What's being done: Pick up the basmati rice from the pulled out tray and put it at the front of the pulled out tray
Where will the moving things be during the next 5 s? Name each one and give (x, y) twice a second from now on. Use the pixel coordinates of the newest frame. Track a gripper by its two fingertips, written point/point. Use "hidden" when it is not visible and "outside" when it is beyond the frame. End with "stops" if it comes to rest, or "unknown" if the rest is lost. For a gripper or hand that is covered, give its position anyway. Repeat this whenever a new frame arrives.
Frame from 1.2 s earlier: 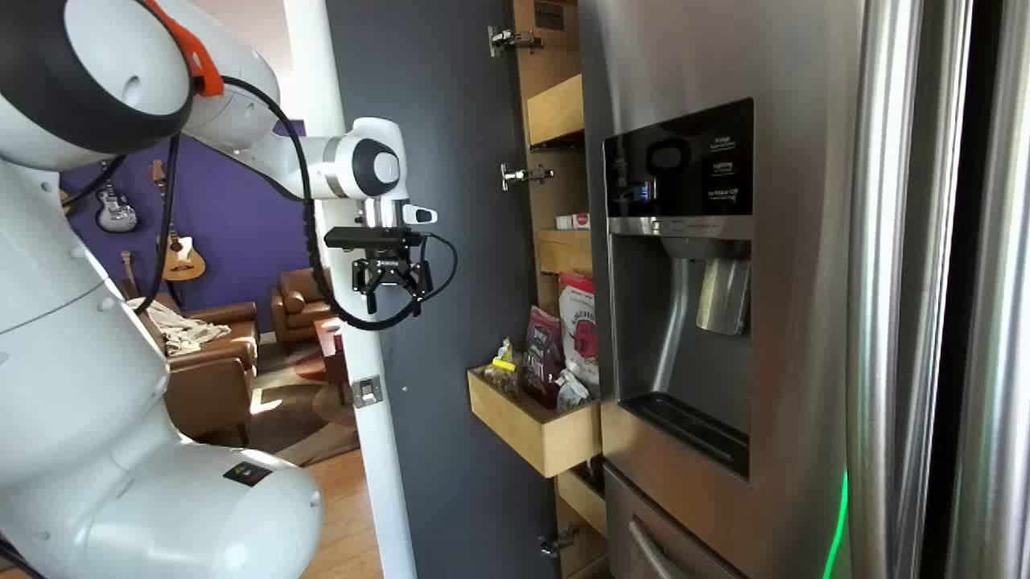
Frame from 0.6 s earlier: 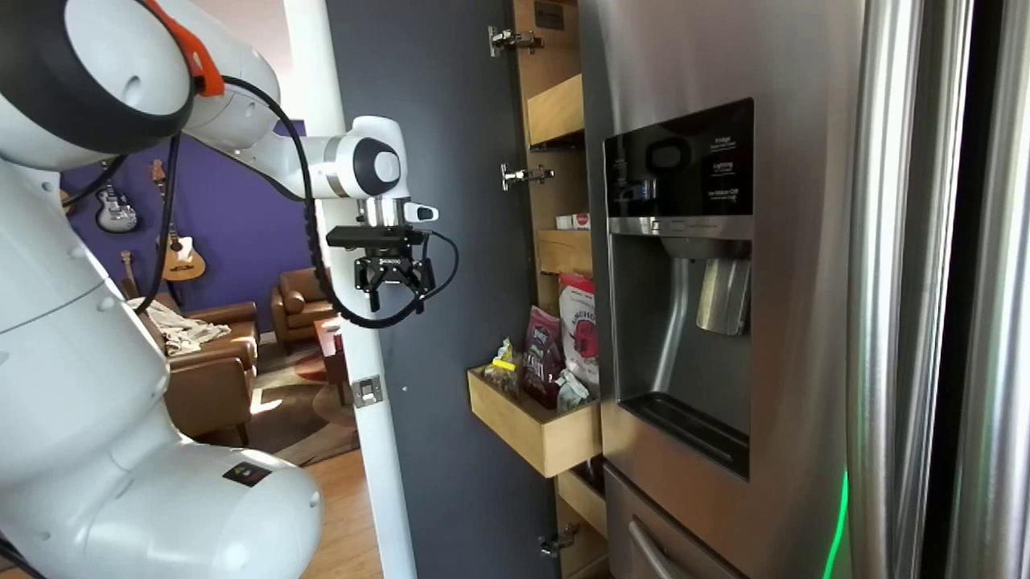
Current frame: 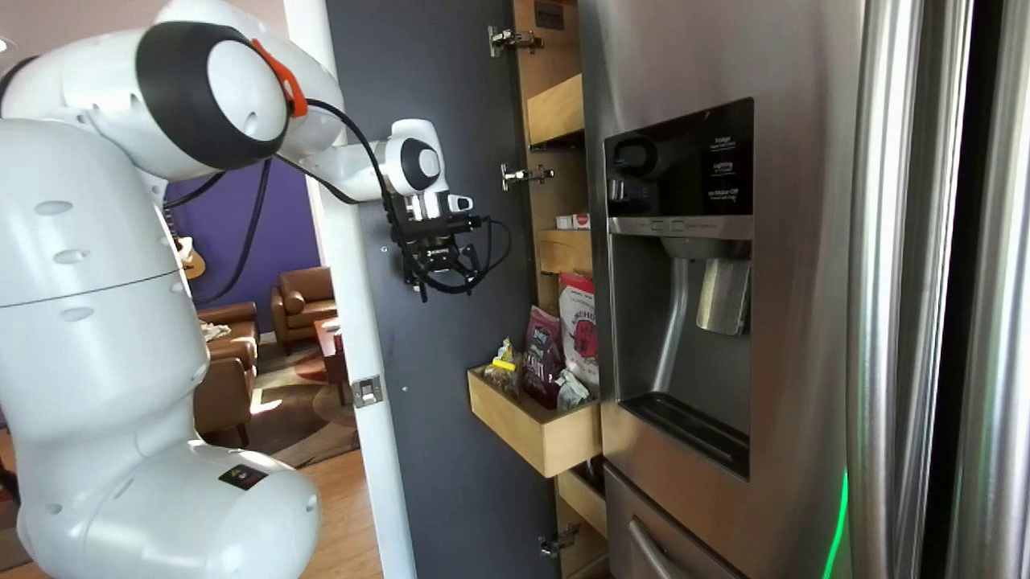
maroon basmati rice bag: (542, 360) (542, 360) (542, 360) (542, 360) (542, 360) (542, 360) (542, 360) (542, 362) (536, 359) (532, 347) (525, 328)
gripper: (471, 295)/(430, 302) (520, 288)/(482, 297) (526, 284)/(488, 294) (536, 292)/(499, 303) (544, 307)/(509, 318) (554, 309)/(522, 323) (550, 321)/(532, 329) (543, 323)/(542, 323) (538, 321)/(538, 322) (528, 298)/(527, 298) (520, 274)/(519, 275)

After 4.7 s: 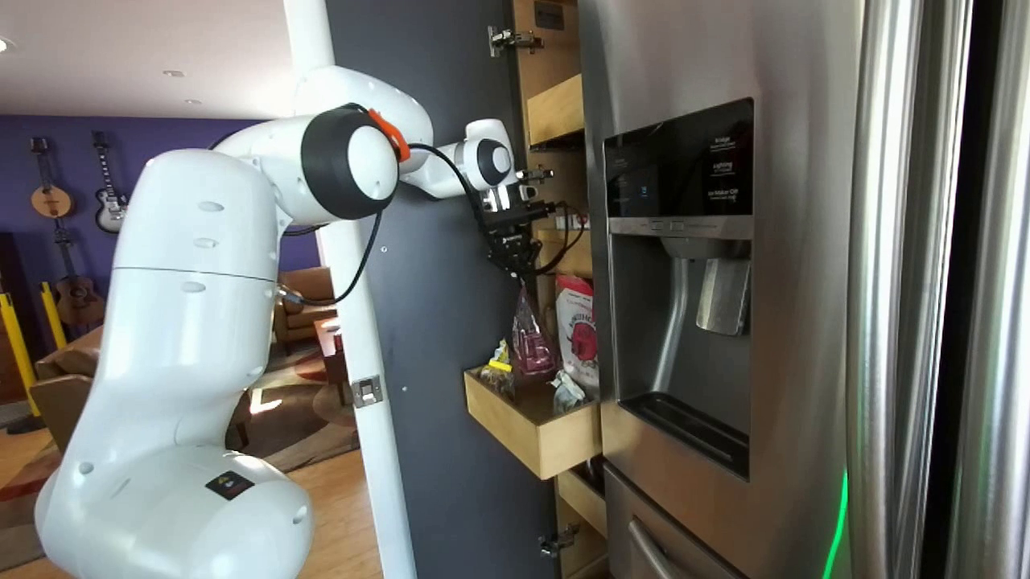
maroon basmati rice bag: (531, 336) (519, 321) (524, 323) (531, 337) (535, 355) (537, 367) (529, 371) (529, 377) stops
gripper: (526, 286)/(525, 286) (515, 268)/(513, 268) (518, 268)/(517, 268) (527, 282)/(526, 282) (526, 301)/(525, 301) (526, 316)/(525, 316) (517, 319)/(515, 319) (516, 329)/(514, 329) (522, 344)/(521, 343) (532, 347)/(531, 347) (533, 328)/(513, 326)

